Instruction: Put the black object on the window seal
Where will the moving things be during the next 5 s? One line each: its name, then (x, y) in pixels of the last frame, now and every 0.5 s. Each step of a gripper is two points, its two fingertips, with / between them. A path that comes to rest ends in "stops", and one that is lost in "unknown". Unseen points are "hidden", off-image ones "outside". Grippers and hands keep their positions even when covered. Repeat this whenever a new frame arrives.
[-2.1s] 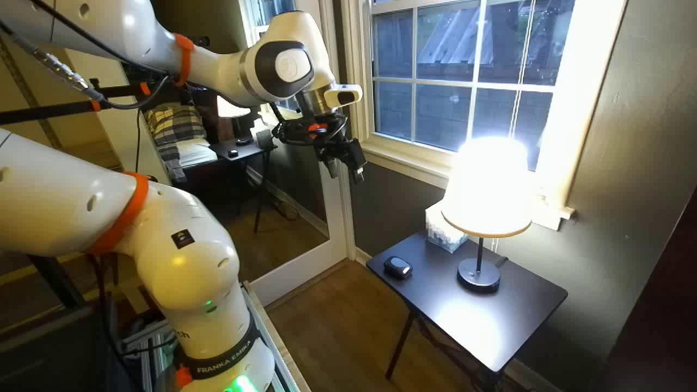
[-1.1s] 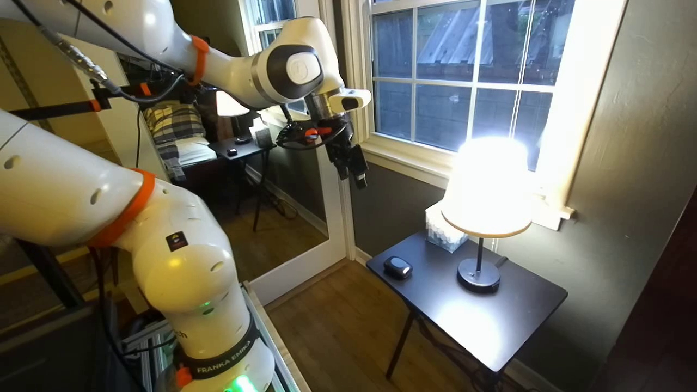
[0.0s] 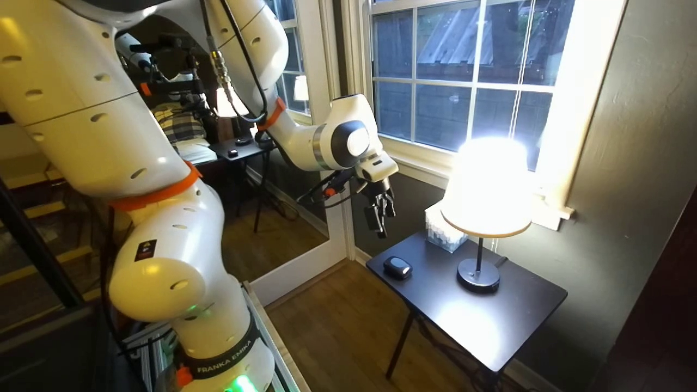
gripper: (385, 237)/(392, 217) (384, 234)/(392, 214) (395, 241)/(410, 221) (390, 240)/(406, 221) (382, 248)/(400, 232) (382, 258)/(399, 243) (383, 264)/(398, 249) (386, 269)/(400, 253) (389, 270)/(402, 254) (390, 272)/(400, 260) (386, 269)/(394, 257)

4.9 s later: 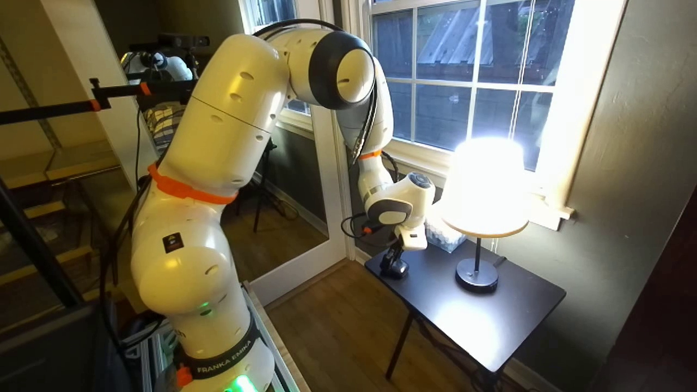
black computer mouse: (395, 267) (396, 240) (404, 226) (414, 219) (441, 192) (447, 179) (454, 177) (461, 175) stops
gripper: (388, 271)/(396, 259) (386, 245)/(388, 234) (399, 230)/(397, 220) (411, 225)/(407, 216) (447, 192)/(438, 183) (448, 181)/(436, 172) (463, 173)/(452, 163) (465, 174)/(457, 163) (465, 176)/(458, 164) stops

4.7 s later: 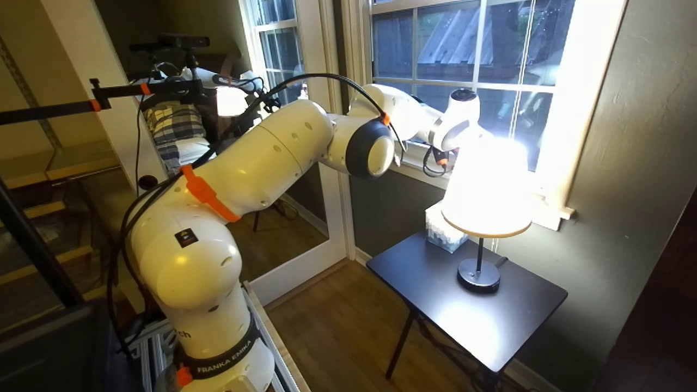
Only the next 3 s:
gripper: (465, 176)/(461, 163) (470, 177)/(464, 161) (472, 179)/(464, 161) (475, 176)/(463, 161) (465, 152)/(448, 144) (441, 146)/(423, 143) (412, 157)/(393, 152)

